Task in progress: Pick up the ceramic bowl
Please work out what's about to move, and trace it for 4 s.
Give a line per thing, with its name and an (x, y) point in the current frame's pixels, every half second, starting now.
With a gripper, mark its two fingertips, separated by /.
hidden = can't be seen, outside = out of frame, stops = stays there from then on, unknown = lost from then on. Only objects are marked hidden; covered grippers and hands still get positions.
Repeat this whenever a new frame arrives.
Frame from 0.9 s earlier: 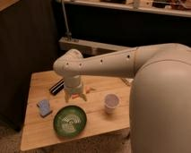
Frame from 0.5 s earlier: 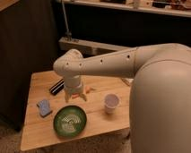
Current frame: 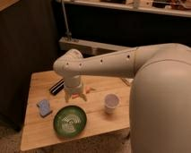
green ceramic bowl: (70, 121) (70, 121) (70, 121) (70, 121) (70, 121) (70, 121) (70, 121) (68, 122) (66, 123)
robot's right gripper: (67, 101)/(85, 99) (67, 101)/(85, 99) (67, 101)/(85, 99) (67, 102)/(84, 103) (68, 106)/(83, 108) (73, 105)/(88, 108) (70, 112)/(85, 112) (69, 115)/(83, 115) (67, 117)/(81, 116)

